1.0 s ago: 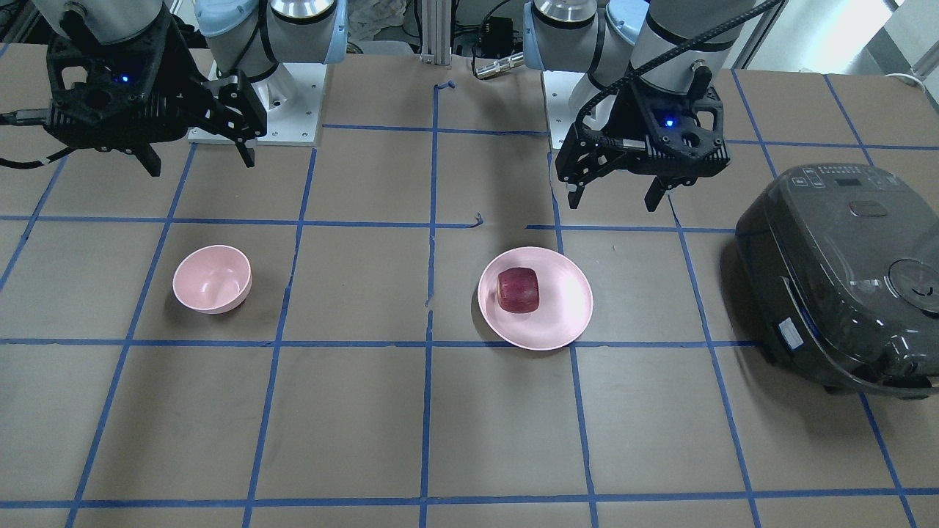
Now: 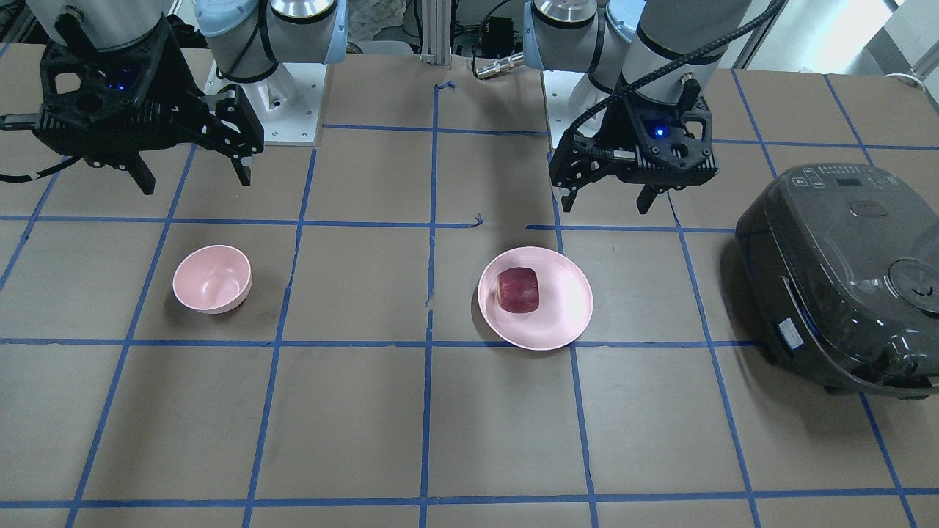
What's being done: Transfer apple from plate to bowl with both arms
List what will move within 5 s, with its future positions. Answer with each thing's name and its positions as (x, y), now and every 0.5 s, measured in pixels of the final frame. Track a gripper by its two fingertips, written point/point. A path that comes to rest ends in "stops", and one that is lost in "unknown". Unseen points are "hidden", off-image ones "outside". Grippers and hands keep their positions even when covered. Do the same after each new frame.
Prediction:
dark red apple: (518, 289) (518, 289) (518, 289) (518, 289) (518, 289) (510, 294) (497, 301) (478, 306) (444, 302) (416, 300) (414, 302)
robot's left gripper: (635, 209)/(567, 209) (613, 245)/(550, 248) (556, 275)/(502, 276) (542, 281)/(491, 282) (535, 281)/(487, 282) (531, 288)/(494, 287) (529, 297)/(488, 295) (490, 289)/(448, 288) (447, 280)/(405, 279) (433, 288)/(391, 288) (431, 290)/(389, 291)
robot's right gripper: (243, 180)/(157, 188) (243, 180)/(156, 188) (242, 180)/(156, 187) (242, 178)/(155, 186) (243, 176)/(156, 183) (244, 176)/(158, 183) (241, 177)/(155, 184) (230, 180)/(145, 186) (201, 214)/(129, 219) (195, 262)/(140, 262) (216, 270)/(176, 271)

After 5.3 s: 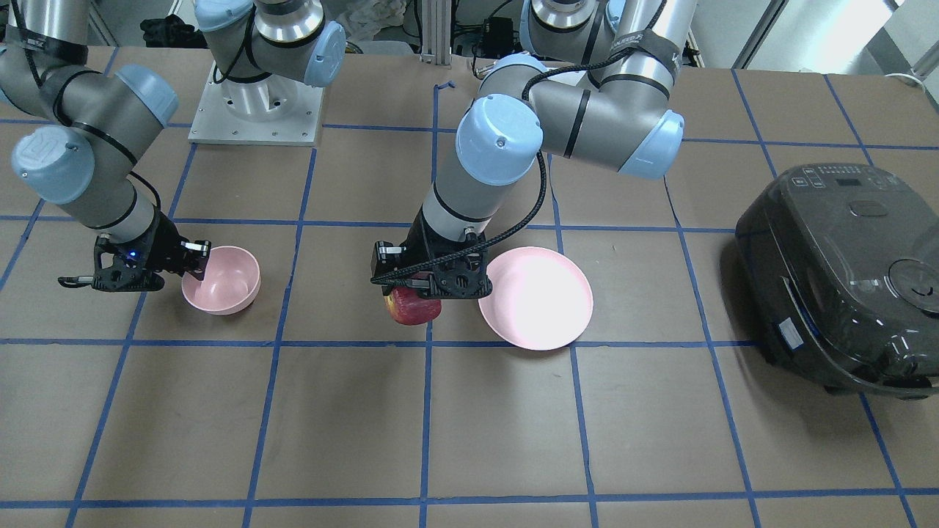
dark red apple: (412, 304) (413, 303) (414, 302) (409, 299) (401, 295) (385, 288) (366, 281) stops
small pink bowl: (222, 280) (279, 280) (337, 280) (357, 282) stops
robot's left gripper: (430, 291)/(388, 292) (429, 292)/(387, 293) (430, 290)/(388, 291) (431, 289)/(389, 290) (426, 287)/(384, 289) (398, 272)/(358, 275) (381, 269)/(342, 271) (379, 275)/(336, 275) (398, 277)/(341, 271) (481, 265)/(420, 249) (653, 220)/(584, 215)
robot's right gripper: (205, 274)/(192, 275) (219, 291)/(217, 291) (314, 286)/(312, 286) (335, 284)/(319, 287) (304, 269)/(247, 272) (259, 205)/(183, 207) (248, 183)/(164, 186) (267, 186)/(184, 185) stops

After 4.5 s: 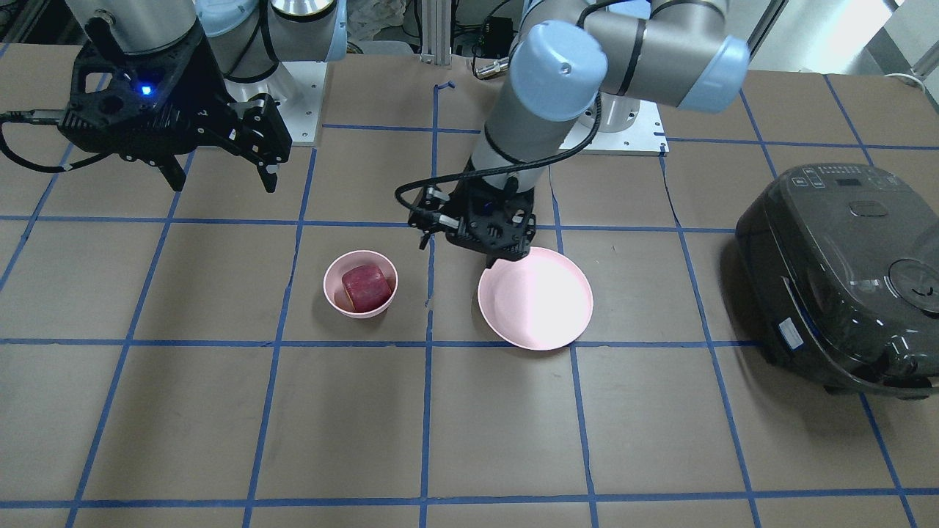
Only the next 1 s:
robot's left gripper: (491, 262)/(430, 247) (664, 216)/(594, 213) (685, 201)/(614, 202)

